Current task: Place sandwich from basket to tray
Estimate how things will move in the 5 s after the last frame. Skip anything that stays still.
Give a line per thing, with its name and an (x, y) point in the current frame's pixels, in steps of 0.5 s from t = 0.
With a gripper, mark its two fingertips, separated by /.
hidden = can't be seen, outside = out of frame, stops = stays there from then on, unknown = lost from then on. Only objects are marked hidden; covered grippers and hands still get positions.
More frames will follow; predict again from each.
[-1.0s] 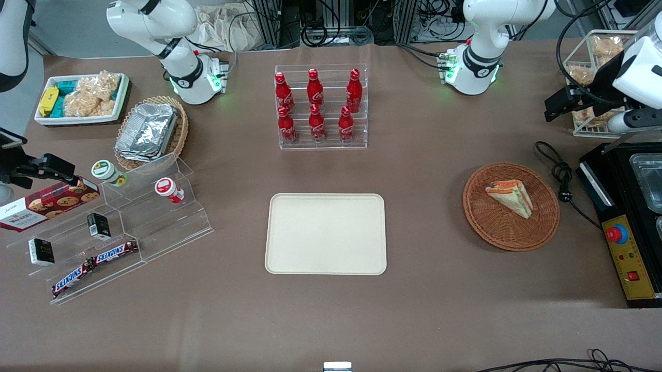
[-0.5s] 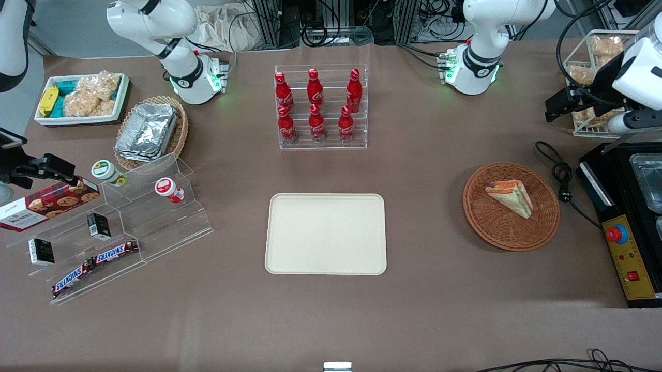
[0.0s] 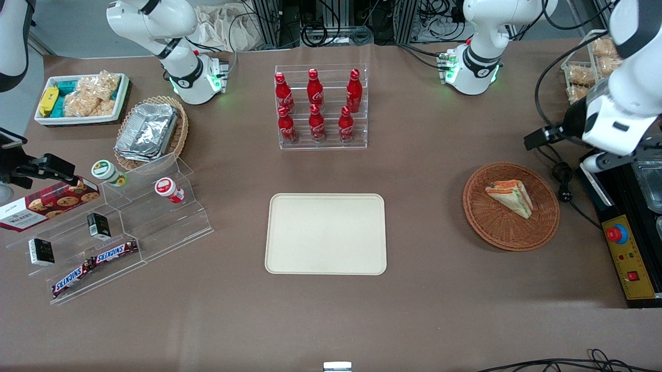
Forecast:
triangular sandwich: (511, 196) (511, 196) (511, 196) (511, 196) (511, 197) (497, 189) (430, 189) (386, 213) (374, 226) stops
gripper: (529, 154)/(564, 142) (507, 177)/(535, 163) (504, 192)/(526, 176) (498, 208)/(513, 188) (505, 206)/(513, 195) (513, 191)/(520, 184) (420, 184)/(426, 181) (368, 210)/(374, 209) (365, 225)/(373, 224) (375, 244)/(403, 236) (412, 226)/(443, 214)

